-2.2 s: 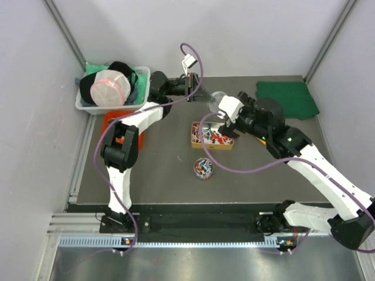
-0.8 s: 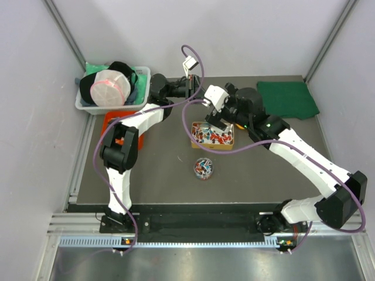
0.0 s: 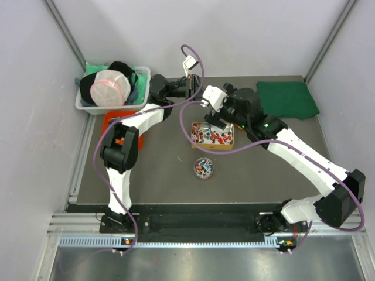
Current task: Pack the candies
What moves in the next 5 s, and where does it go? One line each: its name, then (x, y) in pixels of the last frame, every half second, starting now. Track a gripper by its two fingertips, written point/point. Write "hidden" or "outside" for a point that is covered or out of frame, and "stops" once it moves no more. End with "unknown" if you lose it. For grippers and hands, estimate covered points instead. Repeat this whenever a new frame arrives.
round silver lid: hidden hidden hidden hidden hidden (223, 140) (215, 150) (208, 159) (206, 162) (204, 165) (204, 166)
robot's left gripper: (216, 102)/(216, 102) (216, 102)/(216, 102) (216, 102)/(216, 102) (217, 101)/(215, 101) (195, 86)/(195, 86) (173, 105)/(183, 115) (167, 136)/(176, 150) (179, 149)/(184, 169) (188, 155)/(190, 175) stops
robot's right gripper: (214, 114)/(226, 94) (215, 114)/(228, 95) (216, 114)/(228, 96) (216, 115)/(227, 97) (223, 128)/(233, 108) (225, 149)/(230, 130) (219, 161)/(221, 142) (210, 170)/(211, 152) (206, 170)/(208, 153) (203, 174)/(204, 158) (203, 174)/(205, 158)

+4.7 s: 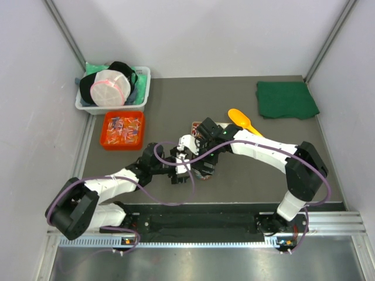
robot's left gripper: (188, 155)/(191, 176) (187, 159)/(189, 179) (186, 161)/(189, 181) (185, 161)/(188, 181) (185, 161)/(188, 181) (187, 163)/(189, 182) (190, 164)/(192, 184) (199, 161)/(201, 181) (203, 161)/(204, 181) (203, 165)/(205, 185) (203, 166)/(206, 185)
robot's right gripper: (203, 174)/(205, 158) (204, 175)/(206, 158) (205, 176)/(207, 159) (207, 177)/(209, 160) (207, 177)/(209, 160) (207, 180)/(209, 162) (208, 179)/(210, 161) (210, 175)/(213, 157) (208, 167)/(213, 151) stops

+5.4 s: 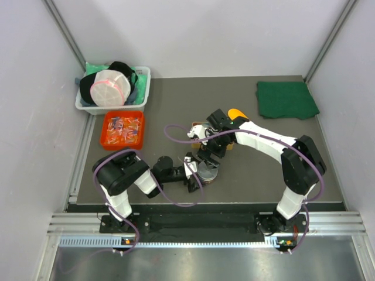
round silver lid: (207, 172) (209, 172) (209, 173) (209, 173) (209, 173) (210, 174) (211, 174) (211, 172) (211, 169) (212, 173) (212, 178)
robot's left gripper: (204, 165)/(208, 184) (206, 166)/(209, 184) (206, 167)/(209, 184) (206, 167)/(209, 184) (206, 167)/(209, 185) (207, 167)/(210, 185) (207, 167)/(211, 185) (208, 167)/(211, 184) (205, 159)/(211, 176) (208, 165)/(212, 183) (211, 173)/(211, 191)
robot's right gripper: (208, 169)/(213, 153) (209, 170)/(214, 155) (207, 164)/(211, 151) (206, 167)/(208, 159) (208, 166)/(208, 163) (210, 164)/(210, 164) (214, 165)/(214, 165) (218, 168)/(218, 167) (225, 177)/(225, 176) (226, 174)/(227, 157) (217, 181)/(213, 162)

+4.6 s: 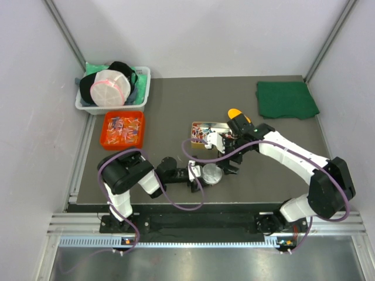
robot's left gripper: (209, 167)/(212, 185) (211, 173)/(211, 191) (211, 172)/(210, 190) (210, 172)/(210, 189) (209, 167)/(211, 184) (206, 162)/(210, 179) (204, 159)/(210, 176) (206, 162)/(210, 179) stops
robot's right gripper: (224, 173)/(225, 155) (218, 183)/(213, 163) (214, 190)/(208, 170) (213, 187)/(209, 167) (211, 182)/(210, 166) (209, 177)/(209, 162) (209, 177)/(210, 158) (213, 175)/(213, 156) (211, 176)/(210, 157) (209, 180)/(207, 160) (208, 179)/(206, 159)

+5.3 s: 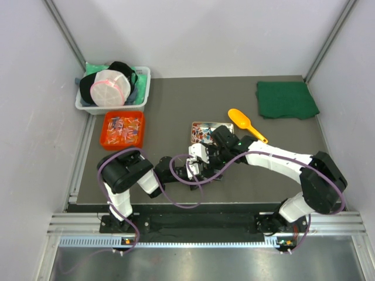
clear jar of candies: (209, 173) (207, 173) (207, 170) (207, 167) stops
round silver lid: (210, 172) (209, 171) (208, 167) (208, 164) (208, 163) (208, 163) (208, 163) (208, 162) (208, 162) (209, 163) (211, 164)
robot's left gripper: (207, 164)/(210, 181) (205, 164)/(209, 181) (200, 164)/(206, 180) (199, 161)/(205, 176) stops
robot's right gripper: (208, 179)/(206, 160) (206, 178)/(206, 161) (203, 174)/(207, 159) (201, 172)/(211, 156) (203, 173)/(210, 156) (205, 171)/(212, 155) (209, 168)/(216, 155) (208, 157)/(211, 152) (209, 154)/(210, 153) (213, 155)/(213, 154) (216, 156)/(216, 156)

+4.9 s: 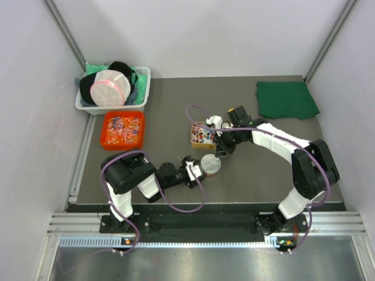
clear jar of candies: (209, 166) (210, 169) (211, 172) (212, 173) (210, 176) stops
round silver lid: (211, 164) (212, 167) (213, 170) (213, 171) stops
robot's left gripper: (200, 161)/(206, 176) (200, 161)/(206, 176) (202, 162)/(208, 181) (205, 168)/(209, 188) (208, 169)/(211, 189) (208, 171)/(211, 188) (208, 170)/(211, 187) stops
robot's right gripper: (216, 156)/(216, 156) (218, 158)/(218, 158) (219, 162)/(219, 162) (220, 164)/(220, 164) (219, 166)/(219, 166) (219, 169)/(219, 169) (222, 174)/(222, 174) (225, 171)/(226, 169) (213, 160)/(214, 158) (210, 164)/(210, 163) (213, 164)/(213, 164)

